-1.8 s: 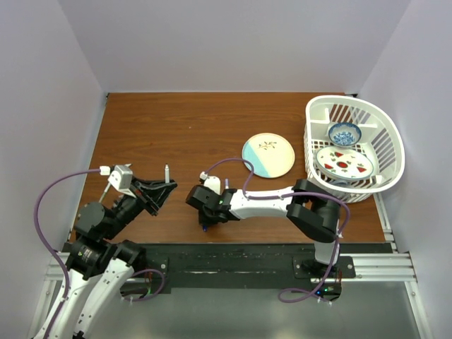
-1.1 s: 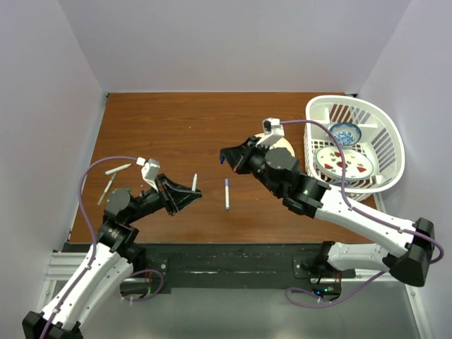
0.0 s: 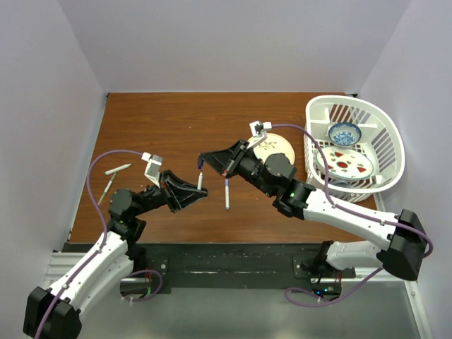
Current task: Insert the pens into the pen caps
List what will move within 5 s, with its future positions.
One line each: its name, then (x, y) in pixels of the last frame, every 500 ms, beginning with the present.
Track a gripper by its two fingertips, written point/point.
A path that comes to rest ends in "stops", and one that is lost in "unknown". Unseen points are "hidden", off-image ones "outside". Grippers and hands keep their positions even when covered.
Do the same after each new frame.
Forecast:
blue marker cap: (201, 163) (203, 164) (203, 167) (204, 167) (203, 163) (203, 163) (203, 166) (201, 169) (205, 175) stops
robot's right gripper: (201, 154)/(202, 154) (204, 155)/(204, 155) (204, 160)/(204, 160) (205, 158)/(205, 158) (205, 155)/(205, 155) (204, 154)/(204, 154) (204, 157)/(204, 157) (201, 162)/(201, 162) (206, 171)/(206, 171) (200, 189)/(205, 187) (193, 178)/(205, 170)

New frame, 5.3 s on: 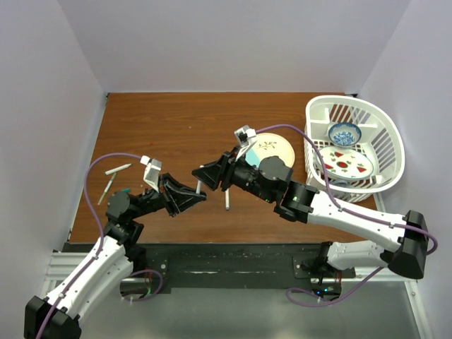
white marker body: (198, 186) (202, 182) (204, 178) (205, 177) (205, 170) (199, 166) (205, 193) (217, 197) (223, 198) stops
blue marker cap: (201, 172) (205, 168) (207, 164) (209, 163) (208, 157) (200, 154) (206, 183) (218, 185) (223, 186) stops
robot's left gripper: (205, 194)/(205, 195) (207, 193)/(208, 194) (210, 186)/(210, 187) (210, 184)/(211, 185) (211, 185)/(212, 185) (202, 173)/(203, 173) (207, 204)/(208, 204) (203, 196)/(215, 194) (129, 153)/(140, 144) (90, 150)/(104, 143) (93, 179)/(105, 170)
robot's right gripper: (193, 171)/(199, 167) (197, 172)/(199, 171) (199, 167)/(201, 166) (200, 166)/(202, 166) (202, 168)/(206, 167) (204, 193)/(221, 181) (225, 194)/(245, 187) (227, 196)/(247, 189) (229, 198)/(249, 190) (228, 201)/(247, 193) (222, 206)/(240, 200)

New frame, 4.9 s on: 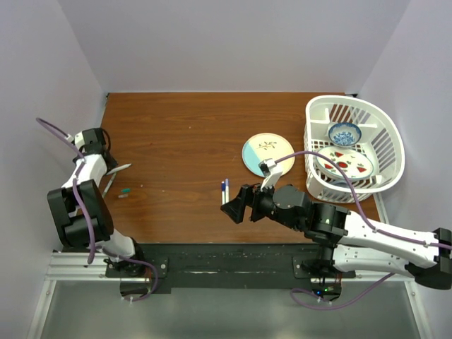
slim grey-green pen: (107, 189) (107, 189) (107, 189) (109, 190) (120, 188) (129, 184) (135, 186) (155, 166) (175, 166) (177, 168) (178, 170)
translucent grey pen cap: (123, 196) (123, 196) (123, 196) (123, 196) (131, 194) (142, 189) stops
teal pen cap: (126, 190) (126, 190) (126, 190) (126, 190) (132, 189) (140, 186) (140, 186) (140, 186) (140, 186) hidden hidden
robot's left gripper: (94, 178)/(106, 169) (91, 186)/(103, 176) (96, 189)/(107, 180) (102, 192)/(111, 184) (114, 186)/(119, 184) (128, 181)/(128, 181) (131, 182)/(131, 182) (145, 153)/(145, 153) (174, 162)/(174, 162) (176, 165)/(176, 165) (176, 165)/(177, 166)
robot's right gripper: (222, 206)/(241, 200) (222, 206)/(240, 201) (227, 206)/(243, 200) (230, 206)/(245, 201) (234, 205)/(248, 201) (237, 208)/(250, 204) (236, 206)/(250, 202) (213, 209)/(230, 199) (197, 194)/(213, 186) (170, 190)/(182, 182) (167, 187)/(168, 186)

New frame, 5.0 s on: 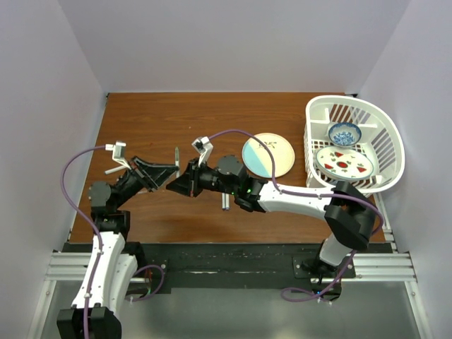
slim grey-green pen: (177, 169) (197, 174) (217, 176) (223, 174) (226, 174) (225, 175) (225, 174) (224, 178) (222, 183) (219, 187) (210, 188)
translucent grey pen cap: (142, 192) (142, 192) (142, 192) (142, 192) (142, 192) hidden hidden hidden hidden (189, 148) (202, 156)
robot's left gripper: (176, 166)/(177, 166) (146, 152)/(157, 145) (141, 191)/(145, 181) (140, 198)/(143, 188) (141, 199)/(142, 191) (142, 195)/(143, 189) (142, 194)/(143, 192) (144, 194)/(144, 194) (167, 165)/(167, 165) (193, 150)/(193, 150) (202, 157)/(202, 157)
robot's right gripper: (167, 187)/(168, 186) (186, 193)/(186, 192) (206, 193)/(207, 192) (212, 190)/(213, 189) (215, 189)/(216, 188) (214, 190)/(216, 189) (215, 188)/(216, 188) (215, 189)/(216, 188) (213, 195)/(214, 195) (209, 201)/(210, 200) (200, 206)/(201, 206)

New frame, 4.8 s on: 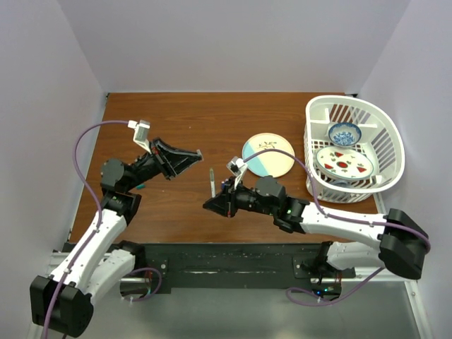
slim grey-green pen: (213, 189) (208, 187) (208, 185) (209, 186) (211, 187) (213, 186) (217, 181) (218, 182) (215, 189) (211, 196) (212, 202)
translucent grey pen cap: (200, 155) (203, 157) (204, 158) (205, 162) (207, 168) (208, 168) (212, 164) (213, 166) (211, 173) (209, 180) (212, 187)
robot's left gripper: (200, 155)/(200, 155) (203, 157)/(203, 157) (204, 158)/(204, 158) (206, 165)/(206, 165) (208, 171)/(208, 171) (209, 171)/(209, 171) (214, 168)/(214, 168) (216, 168)/(216, 168) (225, 158)/(225, 158) (209, 174)/(209, 174) (199, 182)/(210, 179)
robot's right gripper: (204, 205)/(205, 204) (199, 205)/(200, 204) (198, 204)/(199, 203) (200, 204)/(201, 203) (205, 204)/(206, 203) (208, 201)/(209, 200) (214, 195)/(216, 194) (220, 192)/(221, 191) (220, 188)/(229, 180) (237, 196)/(255, 181) (240, 195)/(259, 180)

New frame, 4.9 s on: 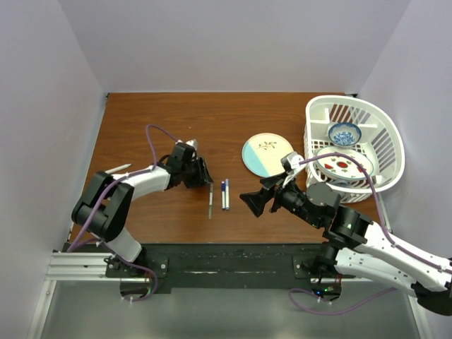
slim grey-green pen: (210, 202) (220, 201) stops
translucent grey pen cap: (211, 187) (220, 185) stops
white pen with pointed tip: (118, 169) hidden (118, 169) (118, 169) (118, 169) (120, 170) (126, 174) (129, 180) stops
robot's left gripper: (203, 183)/(211, 181) (141, 168)/(150, 157) (101, 157)/(111, 147) (95, 163)/(104, 155) (104, 169)/(113, 162) (109, 175)/(118, 169) (117, 176)/(128, 171) (124, 177)/(137, 173) (121, 170)/(140, 171) (129, 161)/(139, 169) (122, 166)/(133, 172)
robot's right gripper: (241, 195)/(259, 180) (237, 196)/(256, 182) (234, 199)/(252, 185) (233, 199)/(251, 185) (237, 198)/(254, 184) (239, 200)/(253, 187) (238, 201)/(252, 189) (239, 201)/(253, 189) (240, 201)/(254, 189) (235, 203)/(251, 191) (232, 202)/(249, 190)

